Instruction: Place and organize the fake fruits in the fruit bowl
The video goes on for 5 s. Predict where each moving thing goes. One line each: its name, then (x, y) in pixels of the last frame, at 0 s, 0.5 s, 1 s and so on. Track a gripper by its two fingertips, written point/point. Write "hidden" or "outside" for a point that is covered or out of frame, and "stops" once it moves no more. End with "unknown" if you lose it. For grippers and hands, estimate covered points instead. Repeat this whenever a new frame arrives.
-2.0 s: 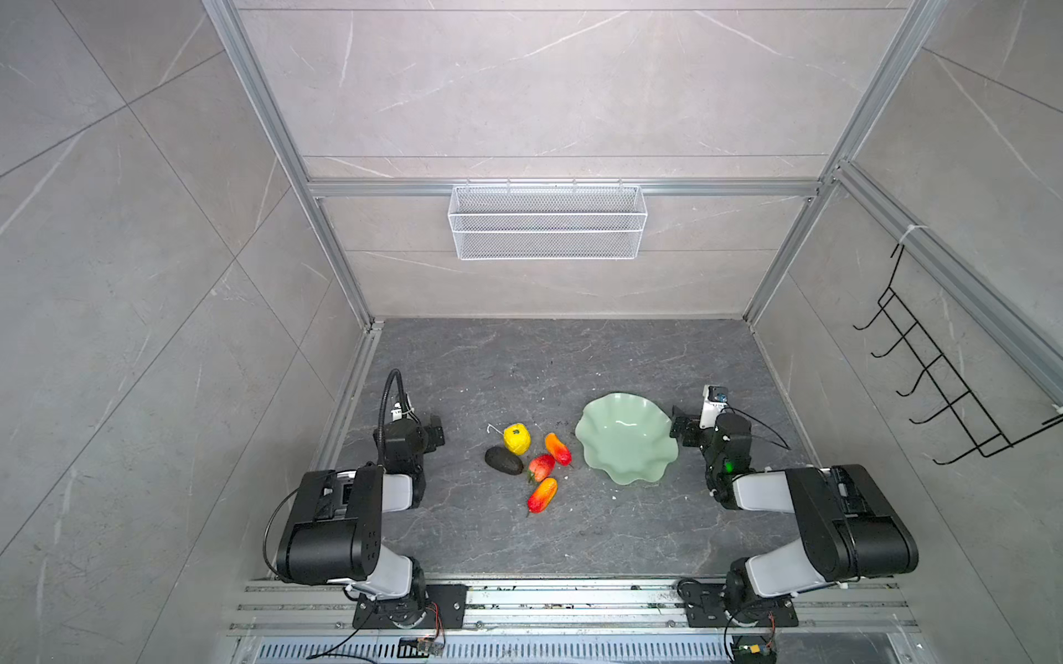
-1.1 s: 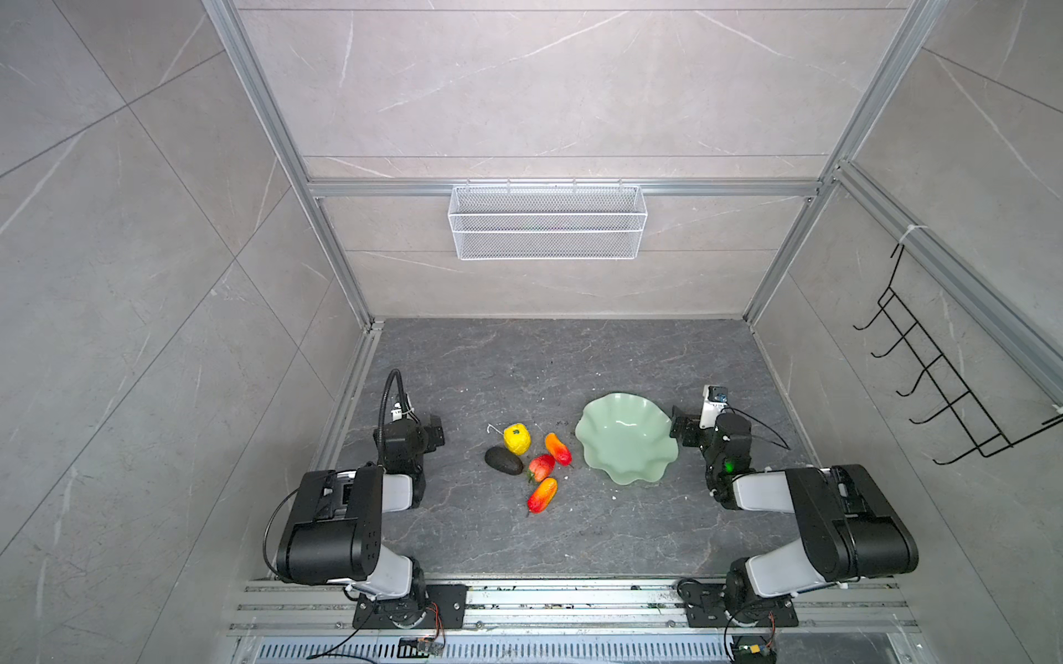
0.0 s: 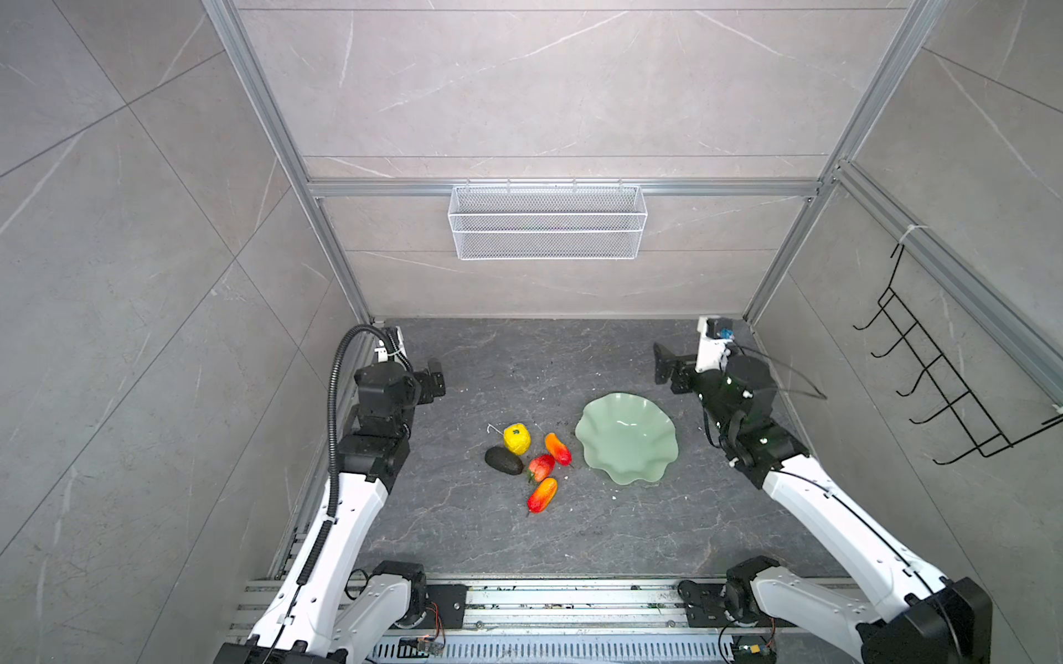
yellow apple: (517, 438) (517, 438) (517, 438) (517, 438) (550, 407) hidden (630, 433) (628, 433) hidden (626, 430) (626, 430)
left gripper: (442, 392)/(438, 364) (447, 442)/(450, 417) (453, 458)/(460, 425) stops
right gripper: (658, 380)/(656, 347) (528, 422)/(512, 398) (505, 452)/(490, 427) (512, 450)/(500, 430) (548, 420)/(537, 397) (624, 448)/(617, 422) (622, 446)/(616, 419) (615, 436)/(608, 409) (561, 462)/(545, 437) (498, 478)/(480, 456) (503, 475)/(488, 455)

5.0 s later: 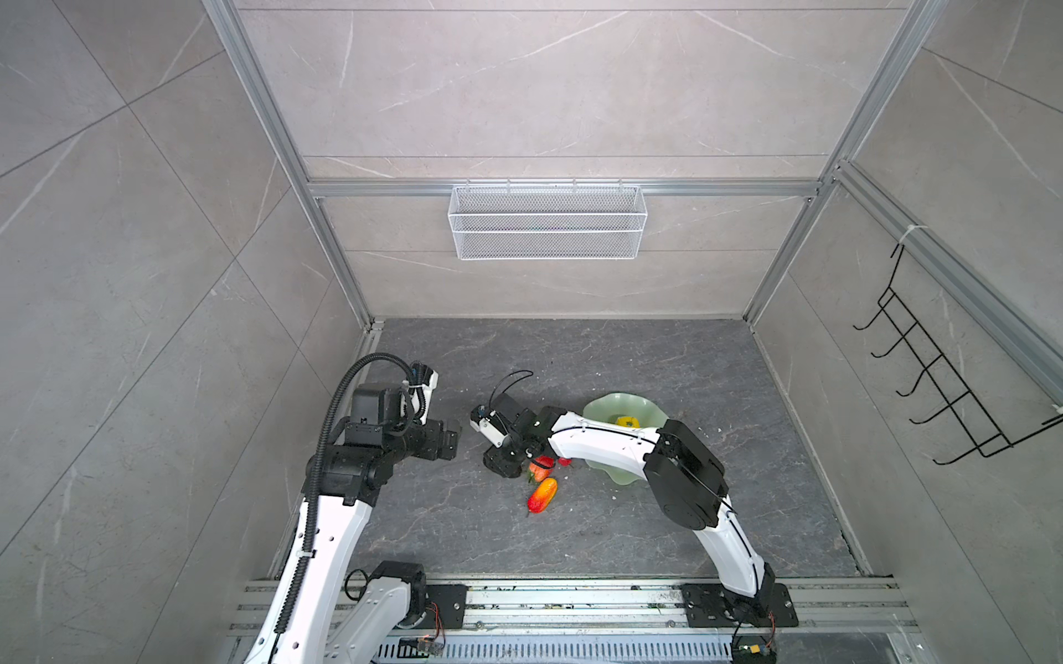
dark avocado: (502, 461) (511, 447) (585, 441) (614, 450) (615, 452) (616, 452) (619, 453) (620, 453) hidden hidden (620, 453)
right gripper: (503, 475)/(488, 455) (514, 463)/(494, 439) (582, 456)/(566, 429) (606, 462)/(594, 439) (606, 465)/(595, 442) (606, 465)/(591, 440) (600, 457)/(583, 427) (558, 480)/(538, 455) (533, 492)/(515, 467) (530, 494)/(512, 469) (517, 491)/(500, 466)

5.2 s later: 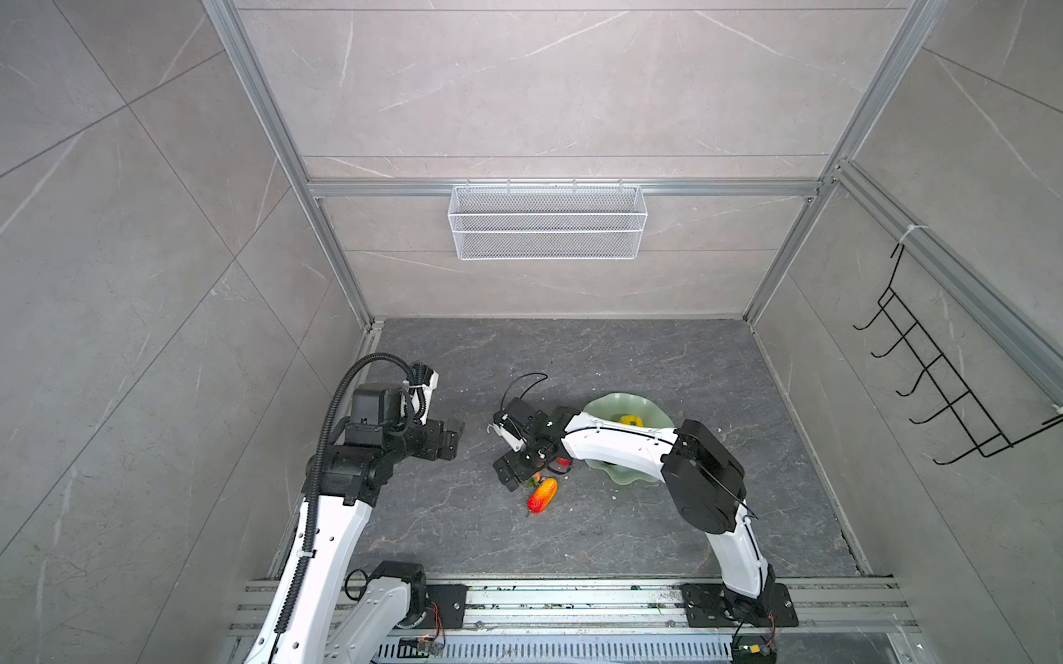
red strawberry: (540, 468) (540, 468) hidden hidden hidden (651, 448) (652, 448) (653, 448) (653, 448) hidden hidden
right gripper: (512, 490)/(495, 465) (520, 491)/(503, 466) (530, 483)/(515, 461) (596, 467)/(585, 443) (647, 460)/(638, 434) (642, 463)/(633, 437) (641, 459)/(630, 430) (602, 459)/(587, 431) (550, 466)/(531, 442) stops

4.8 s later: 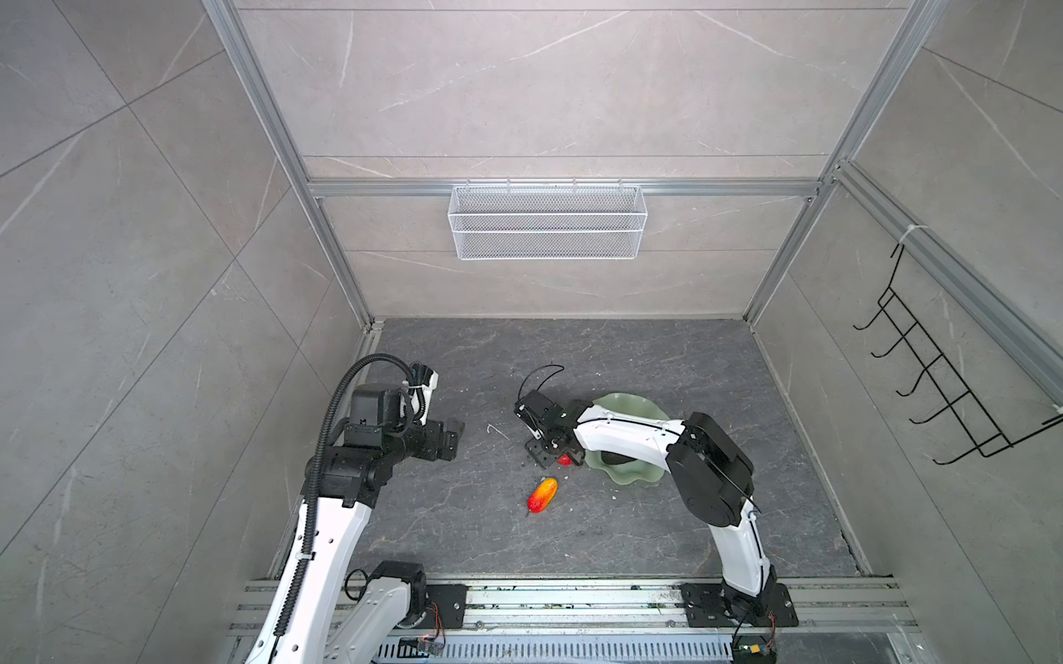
red-orange mango: (558, 450) (556, 448) (596, 421) (603, 435) (603, 433) hidden (603, 433) stops
red-orange mango: (541, 495) (541, 495) (541, 495) (541, 495) (541, 495) (541, 495) (541, 495) (541, 495) (540, 496) (543, 488) (601, 420)
right gripper: (543, 466)/(528, 445) (543, 461)/(530, 440) (586, 430)/(577, 402) (591, 442)/(584, 415) (588, 443)/(581, 413) (573, 470)/(553, 442) (551, 530)/(553, 501) (540, 531)/(541, 501) (533, 516)/(535, 491) (538, 506)/(538, 483) (598, 440)/(593, 415)

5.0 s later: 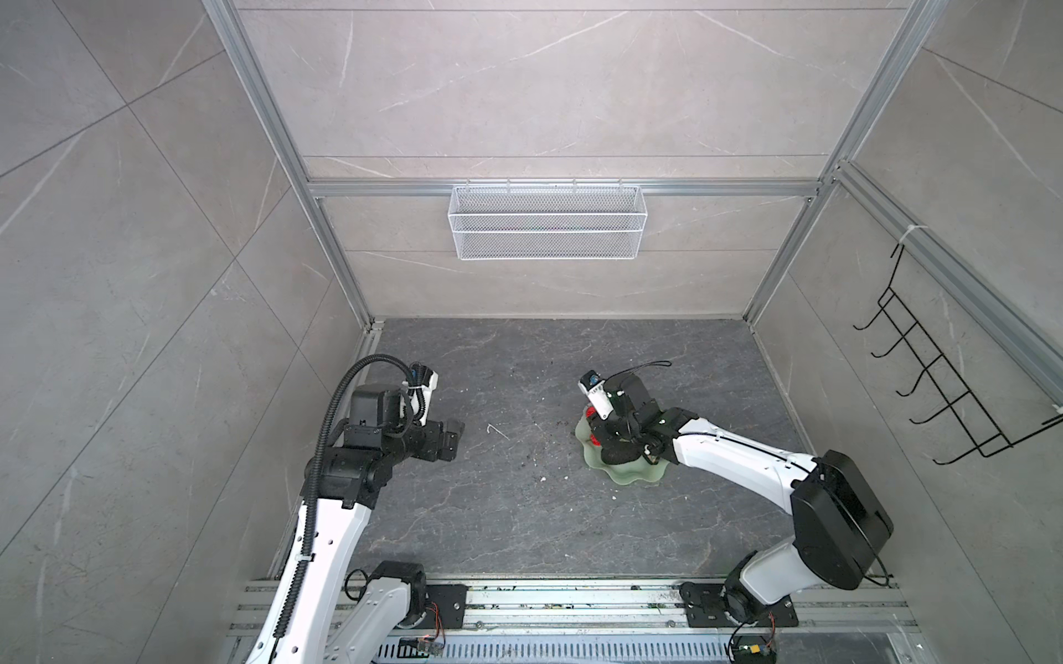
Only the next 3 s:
right gripper: (598, 440)/(593, 415) (611, 432)/(603, 408) (607, 433)/(595, 408) (658, 429)/(654, 400) (687, 436)/(694, 410) (678, 433)/(683, 407) (673, 432)/(676, 405)

